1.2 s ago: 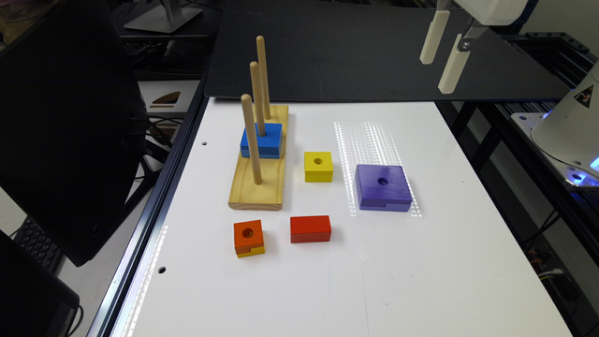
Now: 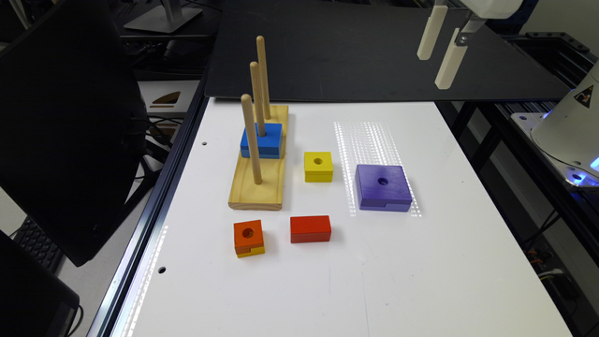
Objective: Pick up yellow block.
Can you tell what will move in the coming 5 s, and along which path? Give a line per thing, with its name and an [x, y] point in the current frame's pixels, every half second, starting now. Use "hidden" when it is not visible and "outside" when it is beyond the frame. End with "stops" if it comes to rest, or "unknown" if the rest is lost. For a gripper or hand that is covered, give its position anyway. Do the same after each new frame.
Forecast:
gripper: [423, 55] [417, 54] [411, 53] [386, 59] [367, 69] [359, 71] [343, 75] [336, 76] [315, 79] [310, 109] [307, 116]

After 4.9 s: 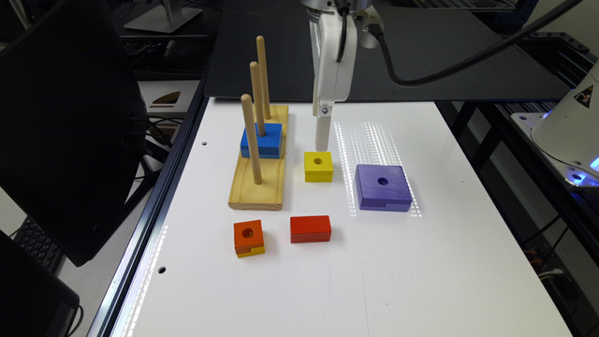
yellow block with hole: [318, 167] [318, 167] [318, 167] [318, 167] [318, 167] [318, 167] [318, 167] [318, 167] [318, 158] [325, 117] [332, 77]
gripper: [307, 116] [309, 122] [306, 138] [306, 149] [307, 153] [302, 161] [300, 163] [300, 163] [300, 156] [304, 118] [314, 80]

